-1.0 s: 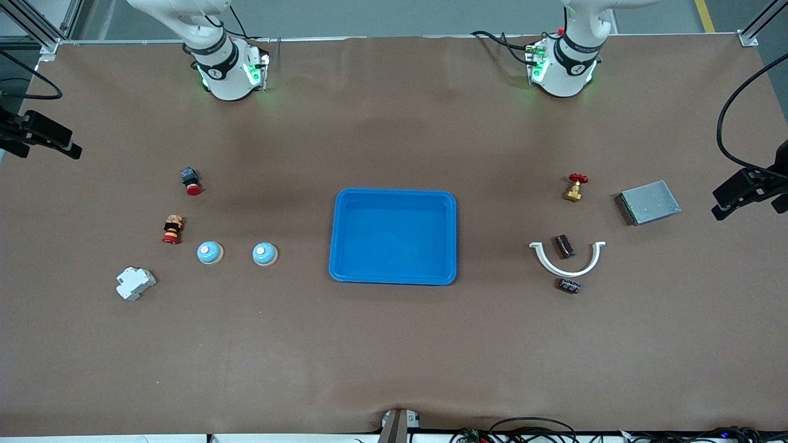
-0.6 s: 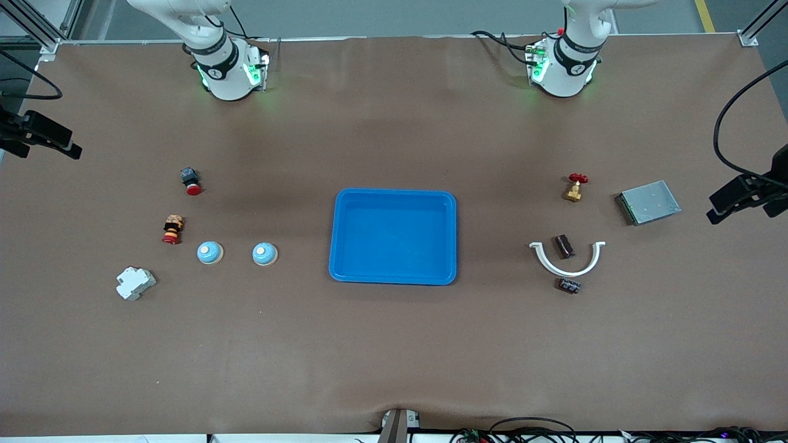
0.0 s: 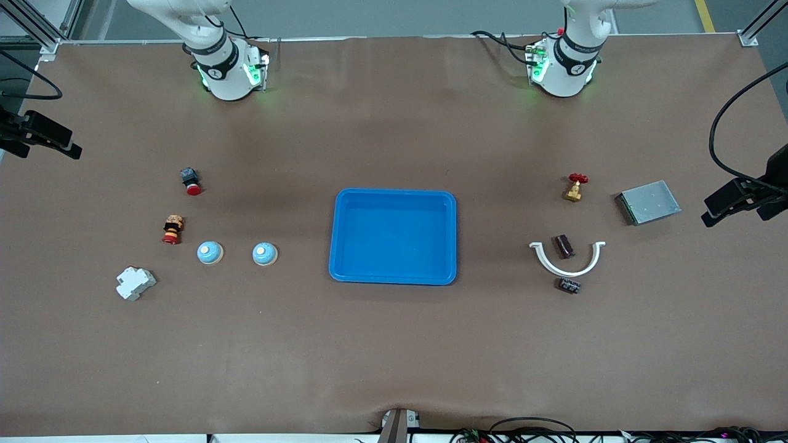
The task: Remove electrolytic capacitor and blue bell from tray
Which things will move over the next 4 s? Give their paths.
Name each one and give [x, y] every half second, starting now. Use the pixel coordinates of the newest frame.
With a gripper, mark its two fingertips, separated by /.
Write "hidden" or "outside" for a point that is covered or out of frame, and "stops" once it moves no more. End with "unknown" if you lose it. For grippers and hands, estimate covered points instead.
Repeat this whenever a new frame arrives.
robot's left gripper: [707, 222]/[758, 216] [711, 221]/[763, 214] [716, 215]/[769, 208] [715, 213]/[767, 207] [711, 213]/[763, 207] [707, 209]/[759, 204] [701, 209]/[752, 204] [695, 211]/[746, 206] [694, 211]/[745, 206]
robot's right gripper: [30, 154]/[79, 155] [31, 164]/[80, 165] [33, 165]/[81, 167] [29, 166]/[78, 168] [20, 168]/[71, 170] [21, 170]/[72, 172] [24, 172]/[74, 174] stops

